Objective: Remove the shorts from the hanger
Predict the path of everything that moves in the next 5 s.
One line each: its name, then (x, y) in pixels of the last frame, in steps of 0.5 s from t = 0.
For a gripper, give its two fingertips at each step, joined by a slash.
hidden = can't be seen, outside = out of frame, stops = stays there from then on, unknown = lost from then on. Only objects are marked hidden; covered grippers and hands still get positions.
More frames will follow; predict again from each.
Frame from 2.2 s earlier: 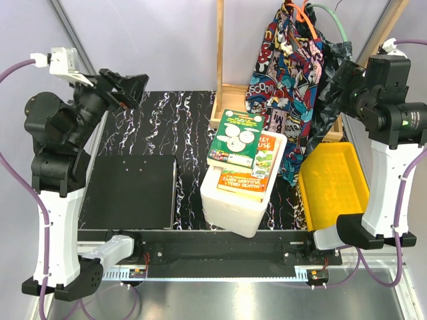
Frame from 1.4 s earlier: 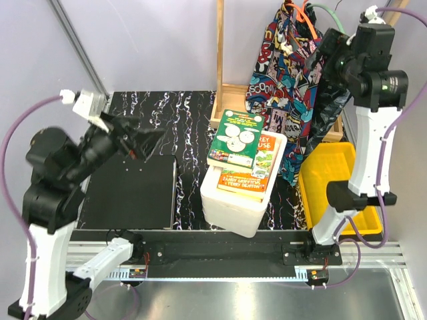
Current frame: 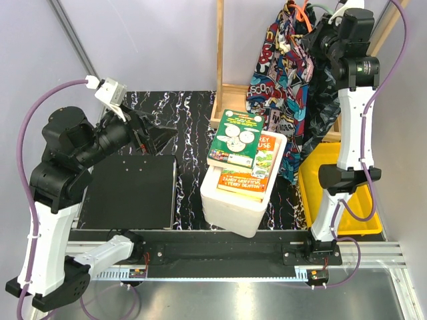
colourful comic-print shorts: (282, 91) (286, 95) (290, 108) (294, 130) (297, 146) (298, 152) (299, 154) (302, 153) (300, 153) (302, 150) (304, 153)
orange hanger: (300, 23) (306, 29) (310, 43) (310, 66) (309, 84) (307, 91) (304, 94) (305, 93) (304, 93) (309, 79) (305, 72)
robot's left gripper: (157, 118)/(178, 129) (161, 118)/(181, 127) (187, 102)/(202, 108) (286, 65)/(296, 67) (301, 62)/(310, 68) (306, 72)/(313, 77) (314, 78)/(314, 78) (313, 75)/(313, 75) (312, 75)/(312, 75) (294, 53)/(294, 53) (297, 42)/(297, 42)
robot's right gripper: (305, 40)/(308, 40) (311, 29)/(315, 30) (320, 64)/(324, 65) (322, 90)/(325, 91) (319, 109)/(323, 110) (316, 113)/(319, 113) (312, 119)/(322, 120) (325, 116)/(342, 121) (333, 118)/(333, 118) (344, 155)/(344, 155) (334, 136)/(334, 136)

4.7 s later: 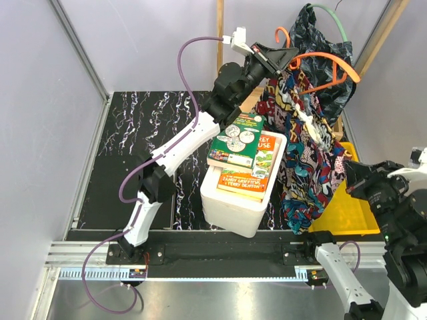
colourful comic-print shorts: (304, 148) (304, 157) (339, 128) (366, 150) (359, 165) (340, 171) (337, 184) (336, 191) stops
orange hanger: (314, 68) (299, 74) (256, 75) (239, 77) (235, 81) (234, 83) (238, 83) (250, 87) (262, 95) (267, 99) (278, 91)
robot's left gripper: (294, 48)/(294, 48) (299, 48)/(299, 48) (253, 40)/(253, 40) (229, 44)/(229, 44) (224, 41)/(224, 41) (225, 50)/(225, 50) (228, 48)/(228, 48) (245, 53)/(245, 53) (261, 70)/(261, 70) (267, 67)/(267, 67) (262, 62)/(276, 67)
robot's right gripper: (347, 160)/(347, 160) (326, 117)/(326, 117) outside outside (415, 74)/(415, 74) (375, 93)/(375, 93) (362, 157)/(364, 159) (329, 124)/(356, 139) (293, 94)/(310, 97) (278, 115)/(293, 116) (286, 115)/(287, 116)

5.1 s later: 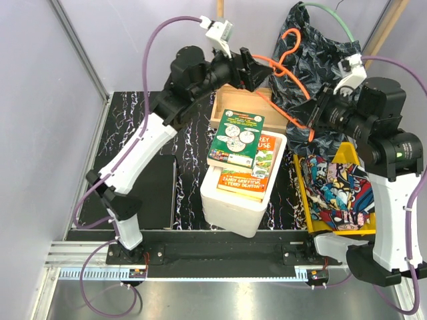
orange hanger: (283, 87) (287, 42) (276, 31) (264, 25) (256, 24) (274, 29) (267, 30) (277, 31) stops
dark grey patterned shorts: (316, 85) (316, 85) (316, 85) (316, 85) (316, 85) (316, 85) (315, 85) (311, 84) (302, 82) (299, 86) (302, 98)
green hanger: (330, 26) (330, 26) (330, 26) (330, 26) (330, 26) (330, 26) (329, 26) (325, 26) (315, 25) (314, 31) (319, 47)
robot's left gripper: (252, 61)/(271, 68) (185, 84)/(206, 95) (163, 117)/(186, 126) (160, 117)/(183, 125) (164, 118)/(187, 125) (161, 123)/(184, 131) (151, 127)/(173, 137) (148, 131)/(171, 142) (155, 128)/(179, 139) (163, 125)/(186, 137) (165, 124)/(188, 136)
robot's right gripper: (291, 111)/(293, 111) (294, 66)/(297, 66) (283, 51)/(285, 52) (270, 51)/(272, 52) (243, 71)/(265, 74) (298, 49)/(327, 59) (347, 40)/(375, 53) (329, 51)/(351, 56) (317, 58)/(323, 59) (314, 51)/(316, 53) (326, 52)/(329, 54)

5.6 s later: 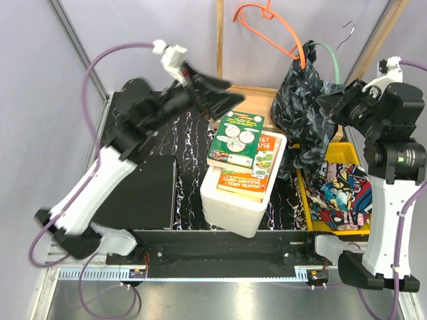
dark grey patterned shorts: (306, 113) (306, 124) (307, 133) (306, 135) (305, 137) (305, 137) (305, 137) (305, 137) (305, 137) (304, 135) (303, 130)
green hanger: (324, 65) (328, 79) (328, 89) (322, 90) (318, 95) (318, 93) (319, 93) (320, 93) (320, 93) (317, 90) (310, 82)
robot's left gripper: (233, 85)/(245, 96) (300, 59)/(308, 59) (317, 88)/(325, 80) (326, 103)/(333, 93) (334, 102)/(337, 97) (339, 101)/(339, 101) (339, 102)/(339, 102) (338, 102)/(338, 102) (338, 101)/(338, 101) (338, 100)/(338, 100) (326, 79)/(326, 79)
robot's right gripper: (320, 99)/(323, 100) (322, 116)/(326, 117) (325, 127)/(329, 128) (321, 129)/(325, 130) (318, 136)/(322, 136) (326, 122)/(345, 126) (325, 127)/(339, 132) (329, 129)/(335, 131) (332, 130)/(335, 131) (335, 136)/(335, 136) (333, 174)/(335, 175)

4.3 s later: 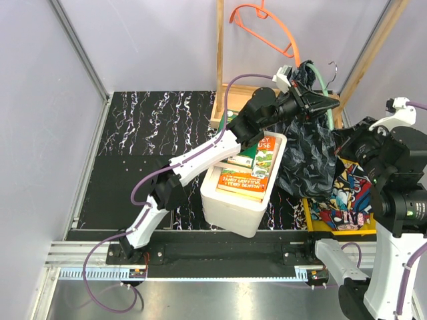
green hanger: (320, 93) (313, 84) (313, 86) (316, 90) (319, 94) (312, 92) (313, 95) (316, 97) (325, 100) (331, 125) (311, 142)
robot's left gripper: (338, 101)/(338, 101) (330, 86)/(330, 86) (327, 88)/(327, 88) (332, 91)/(332, 91) (334, 94)/(334, 94) (325, 78)/(325, 78) (315, 67)/(315, 67) (322, 71)/(322, 71) (324, 62)/(324, 62) (333, 82)/(333, 82) (324, 107)/(324, 107)
robot's right gripper: (334, 131)/(334, 131) (337, 166)/(337, 166) (331, 131)/(350, 139) (329, 128)/(337, 131) (335, 137)/(335, 137) (326, 187)/(326, 187) (321, 176)/(345, 186) (330, 167)/(331, 167) (345, 189)/(345, 189) (333, 155)/(333, 155) (338, 116)/(338, 116)

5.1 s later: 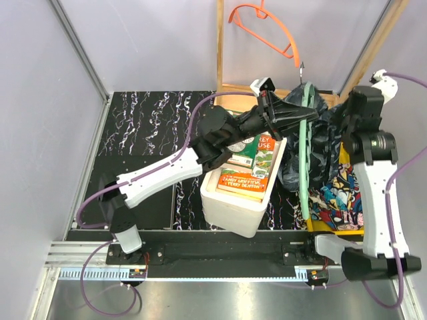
dark grey patterned shorts: (312, 139) (323, 122) (385, 138) (360, 162) (335, 170) (327, 184) stops
green hanger: (305, 145) (267, 107) (227, 93) (225, 93) (219, 88) (226, 88) (250, 87) (265, 93) (279, 102) (292, 103) (300, 84)
robot's left gripper: (317, 112)/(317, 112) (277, 85)/(277, 85) (238, 86)/(238, 86) (237, 84)/(237, 84) (230, 79)/(230, 79) (232, 76)/(232, 76) (260, 69)/(260, 69) (277, 72)/(277, 72) (298, 84)/(298, 84) (300, 93)/(308, 85) (198, 96)/(209, 104)
robot's right gripper: (341, 113)/(341, 113) (370, 72)/(370, 72) outside (410, 62)/(410, 62) (407, 101)/(407, 101) (344, 170)/(354, 178) (338, 141)/(364, 159) (292, 139)/(307, 138) (287, 141)/(295, 140) (302, 143)/(303, 143) (325, 120)/(326, 121)

